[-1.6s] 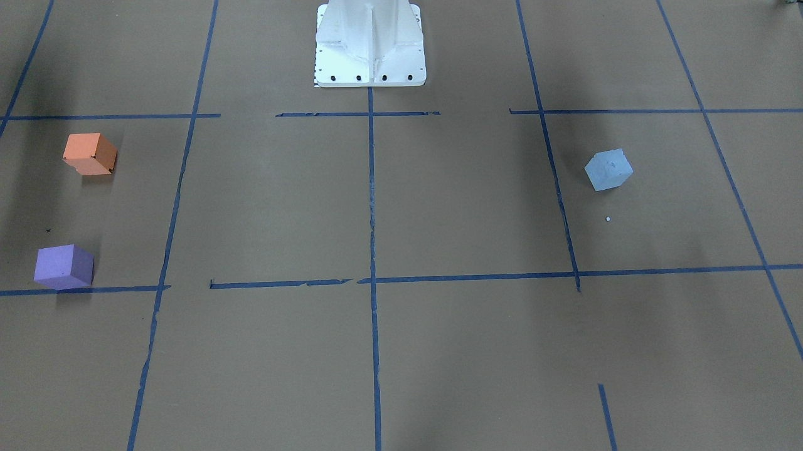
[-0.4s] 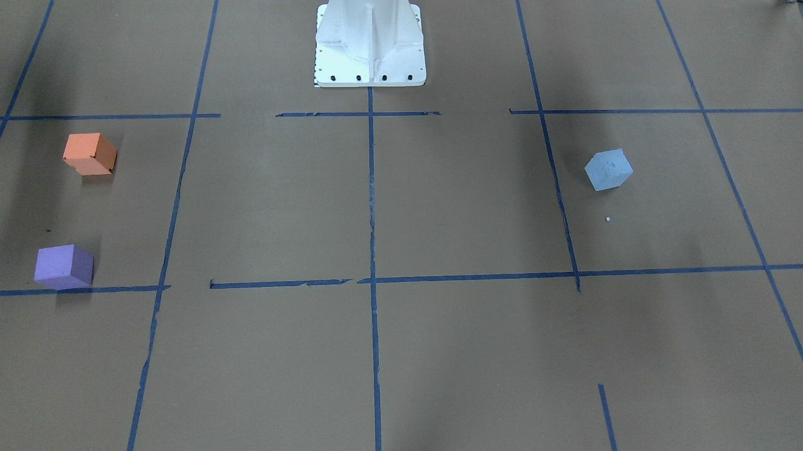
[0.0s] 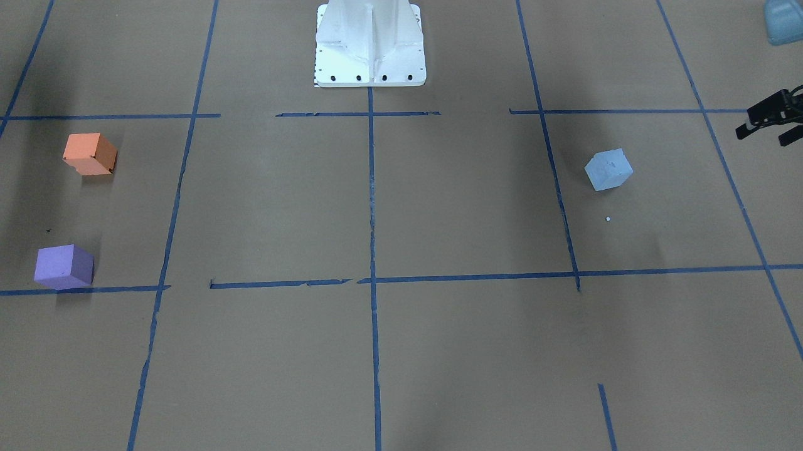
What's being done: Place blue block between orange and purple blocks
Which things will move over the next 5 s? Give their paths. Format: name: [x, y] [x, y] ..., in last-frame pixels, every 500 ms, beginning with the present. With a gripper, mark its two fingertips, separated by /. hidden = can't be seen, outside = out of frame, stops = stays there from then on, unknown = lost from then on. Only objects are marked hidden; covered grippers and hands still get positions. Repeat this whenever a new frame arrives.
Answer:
light blue block: [609, 169] [609, 169] [609, 169] [582, 170] [556, 171] [500, 180] [432, 192] [369, 203] stops
robot's left gripper: [780, 142]/[741, 135] [691, 152]/[657, 156] [643, 155]/[608, 162] [618, 162]/[584, 168] [581, 165]/[559, 167] [469, 161]/[444, 159] [385, 189]/[362, 185] [381, 198]/[356, 193] [383, 195]/[340, 190] [428, 171]/[381, 166] [531, 132]/[486, 127]
robot's right gripper: outside outside outside outside outside outside outside outside [31, 157]/outside [209, 170]/[158, 179] [342, 188]/[296, 190]

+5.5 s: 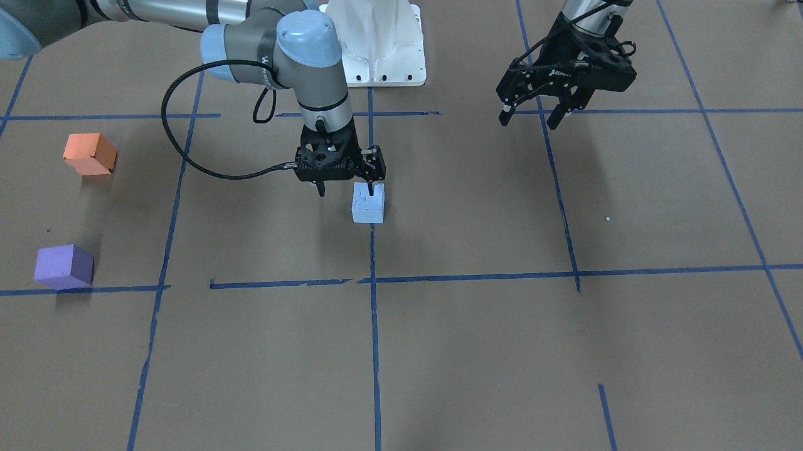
light blue block: [369, 203] [369, 203] [321, 203] [236, 203] [150, 203] [111, 204] [94, 207] [76, 209] stops
robot's right gripper: [372, 196]/[326, 197] [387, 205]/[343, 207] [377, 214]/[347, 214] [339, 204]/[314, 206] [199, 206]/[171, 210] [92, 215]/[62, 219] [82, 217]/[52, 219] [80, 221]/[51, 223] [87, 224]/[57, 226] [98, 218]/[45, 223] [45, 181]/outside

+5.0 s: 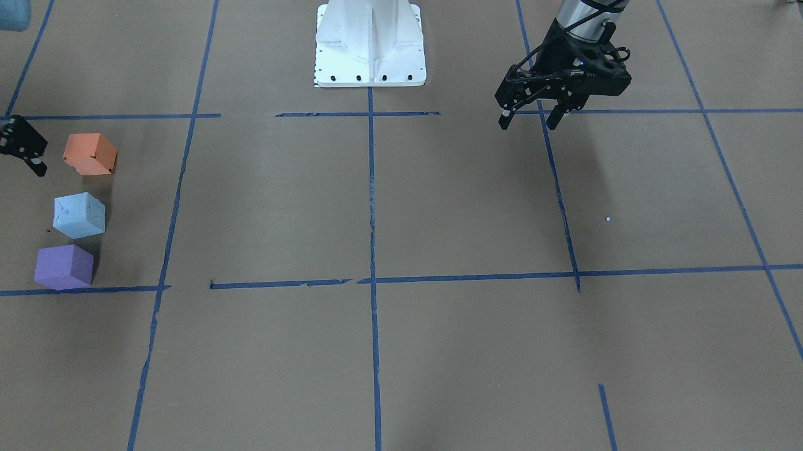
robot's left gripper: [547, 128]/[503, 127] [572, 129]/[525, 125] [662, 133]/[610, 126] [769, 133]/[718, 120] outside/[788, 118] outside/[800, 117] outside/[801, 117] outside/[802, 117] outside/[802, 109] stops
robot's right gripper: [37, 177]/outside outside outside outside outside outside outside outside outside stops

